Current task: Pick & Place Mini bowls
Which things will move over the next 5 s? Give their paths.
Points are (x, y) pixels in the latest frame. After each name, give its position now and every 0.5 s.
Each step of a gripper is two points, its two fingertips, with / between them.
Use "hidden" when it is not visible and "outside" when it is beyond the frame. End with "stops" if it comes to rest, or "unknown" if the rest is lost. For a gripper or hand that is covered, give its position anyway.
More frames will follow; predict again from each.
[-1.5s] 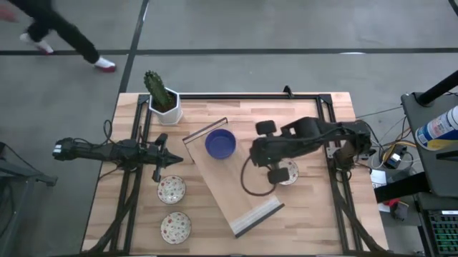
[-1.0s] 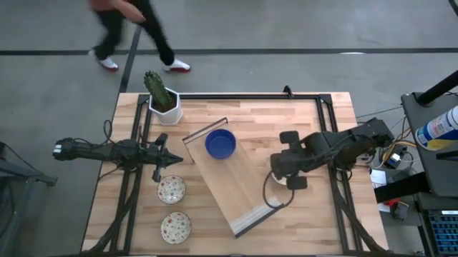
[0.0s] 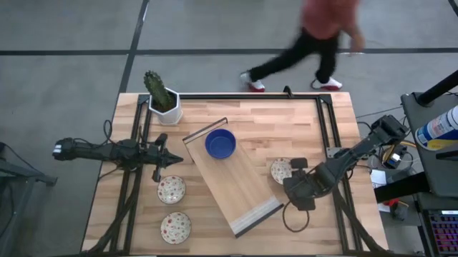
floral mini bowl: (285, 171) (285, 171) (285, 171) (285, 170) (287, 166) (283, 164) (275, 163) (267, 162) (248, 177) (239, 186) (240, 187)
right gripper: (295, 186)/(290, 178) (294, 185)/(290, 179) (293, 184)/(291, 180) (293, 182)/(291, 179) (293, 178)/(292, 176) (289, 177)/(288, 174) (282, 176)/(281, 173) (276, 175)/(274, 172) (258, 190)/(256, 188) (250, 199)/(249, 196) (252, 201)/(248, 196)

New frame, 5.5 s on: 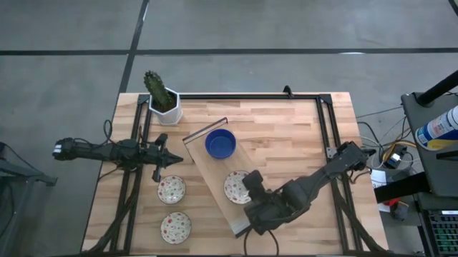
left gripper: (183, 158)/(183, 160) (183, 158)/(183, 160) (183, 158)/(183, 160) (183, 158)/(183, 160) (183, 158)/(183, 160) (183, 158)/(183, 160) (183, 158)/(183, 160) (183, 158)/(183, 160) (180, 157)/(180, 158) (165, 147)/(165, 148) (173, 154)/(173, 156)
right gripper: (255, 204)/(249, 196) (262, 197)/(259, 191) (278, 181)/(277, 177) (291, 162)/(291, 161) (297, 164)/(297, 163) (298, 170)/(297, 168) (298, 175)/(298, 173) stops

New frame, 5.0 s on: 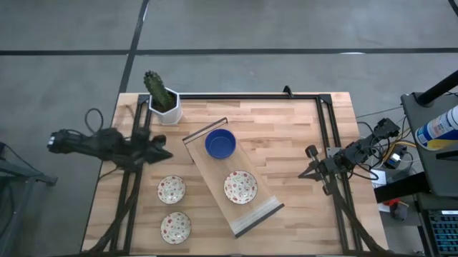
floral mini bowl: (172, 190) (172, 190) (172, 190) (172, 190) (172, 190) (171, 188) (171, 186) (170, 182) (188, 179) (214, 179) (235, 180)
left gripper: (173, 154)/(173, 156) (183, 180)/(182, 181) (182, 193)/(181, 197) (178, 193)/(175, 201) (179, 194)/(176, 203) (178, 195)/(176, 202) (177, 196)/(177, 198) (177, 193)/(176, 196) (192, 190)/(192, 192) (212, 191)/(212, 194) (228, 194)/(227, 197)

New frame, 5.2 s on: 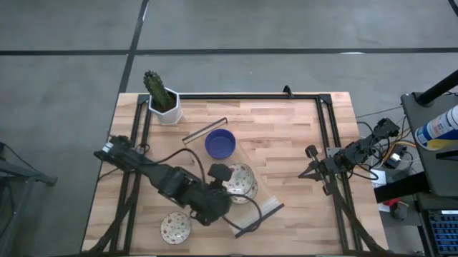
floral mini bowl: (175, 228) (175, 228) (175, 228) (175, 228) (175, 228) (175, 228) (175, 228) (175, 228) (175, 227) (175, 226) (179, 219)
left gripper: (231, 193)/(230, 196) (231, 193)/(230, 196) (231, 194)/(230, 197) (232, 194)/(230, 198) (234, 191)/(230, 201) (231, 194)/(227, 205) (213, 210)/(209, 221) (196, 226)/(192, 237) (189, 231)/(186, 238) (182, 235)/(181, 239) (183, 230)/(182, 233)

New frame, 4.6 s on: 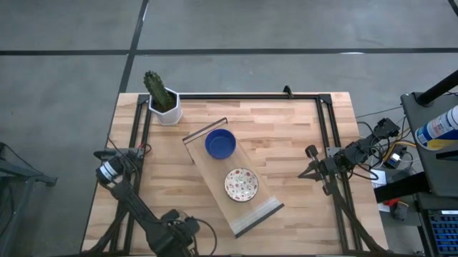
floral mini bowl: (175, 226) (179, 217) (183, 208) (188, 199) (213, 181) (234, 170) (240, 178) (240, 180) stops
left gripper: (180, 236)/(180, 239) (184, 228)/(183, 231) (187, 221)/(186, 223) (190, 213)/(190, 216) (215, 198)/(215, 201) (233, 184)/(233, 187) (236, 193)/(235, 196) (236, 194)/(235, 197) (236, 195)/(235, 198) (239, 193)/(237, 201) (241, 193)/(239, 203)

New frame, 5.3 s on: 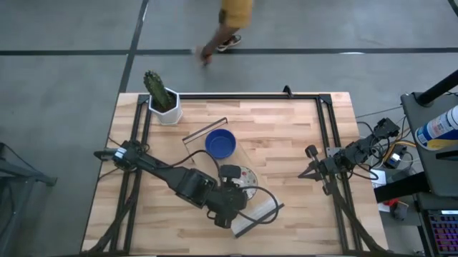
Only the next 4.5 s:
left gripper: (242, 193)/(240, 203) (236, 189)/(235, 197) (221, 203)/(219, 206) (208, 216)/(207, 218) (185, 192)/(184, 194) (170, 191)/(169, 192) (162, 193)/(161, 194) stops

